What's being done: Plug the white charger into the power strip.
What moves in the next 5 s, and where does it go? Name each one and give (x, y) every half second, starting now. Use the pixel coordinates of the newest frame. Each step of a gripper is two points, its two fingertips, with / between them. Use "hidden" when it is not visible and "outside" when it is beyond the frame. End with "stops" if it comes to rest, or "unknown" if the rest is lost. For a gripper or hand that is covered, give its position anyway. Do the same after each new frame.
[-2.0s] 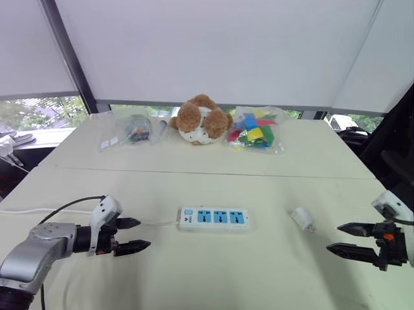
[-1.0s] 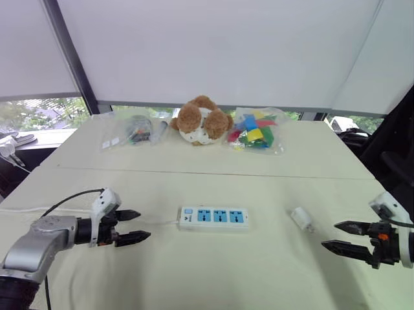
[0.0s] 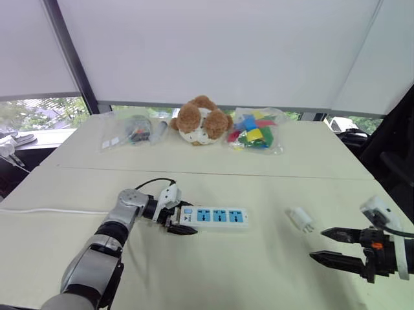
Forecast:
white power strip: (214, 218) (215, 219) (216, 220) (216, 221) (217, 220) (216, 218) (223, 230) (227, 238) (225, 240) stops
white charger: (303, 220) (303, 220) (303, 220) (306, 221) (306, 221) (301, 219) (271, 183) (256, 204) (249, 226) (248, 229) (249, 232)
left gripper: (193, 205)/(198, 232) (194, 207)/(199, 234) (196, 212)/(202, 238) (197, 216)/(204, 240) (197, 215)/(206, 239) (197, 215)/(206, 237) (203, 219)/(206, 244) (207, 220)/(206, 248) (207, 221)/(204, 249) stops
right gripper: (320, 232)/(309, 254) (328, 203)/(311, 218) (318, 190)/(303, 202) (310, 203)/(299, 217) (304, 210)/(293, 222) (297, 211)/(289, 219) (268, 175)/(261, 181) (253, 194)/(246, 204) (245, 216)/(239, 226) (244, 220)/(238, 230) (246, 222)/(239, 232)

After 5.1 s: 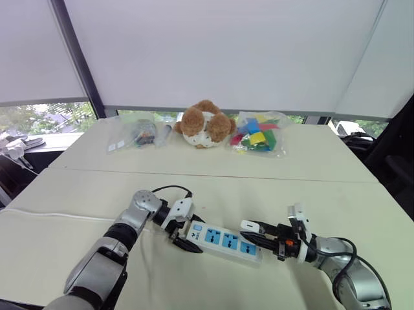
white power strip: (224, 243) (224, 243) (222, 245) (220, 249) (222, 249) (224, 249) (224, 245) (226, 241) (228, 236) stops
white charger: (250, 232) (249, 234) (247, 237) (245, 241) (247, 241) (248, 241) (249, 238) (251, 234) (254, 231) stops
left gripper: (206, 223)/(203, 252) (206, 224)/(203, 252) (204, 227)/(202, 255) (201, 230)/(200, 259) (203, 231)/(202, 259) (205, 231)/(205, 260) (205, 228)/(205, 256) (207, 224)/(208, 252) (210, 220)/(210, 248) stops
right gripper: (246, 222)/(239, 232) (245, 224)/(239, 235) (244, 227)/(238, 239) (242, 230)/(235, 243) (244, 230)/(237, 243) (245, 231)/(239, 243) (245, 228)/(239, 243) (247, 225)/(239, 244) (248, 222)/(240, 245) (249, 218)/(242, 236) (250, 218)/(243, 231)

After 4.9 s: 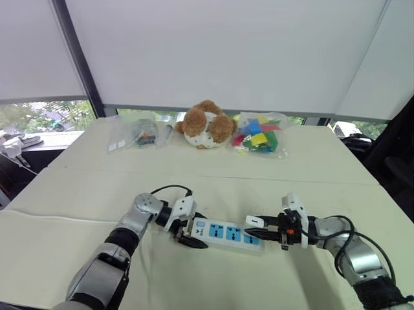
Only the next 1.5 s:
white power strip: (228, 236) (226, 234) (224, 233) (222, 229)
white charger: (254, 227) (251, 226) (249, 224) (246, 218)
right gripper: (251, 218)/(244, 230) (263, 221)/(256, 239) (279, 225)/(272, 250) (301, 227)/(294, 255)

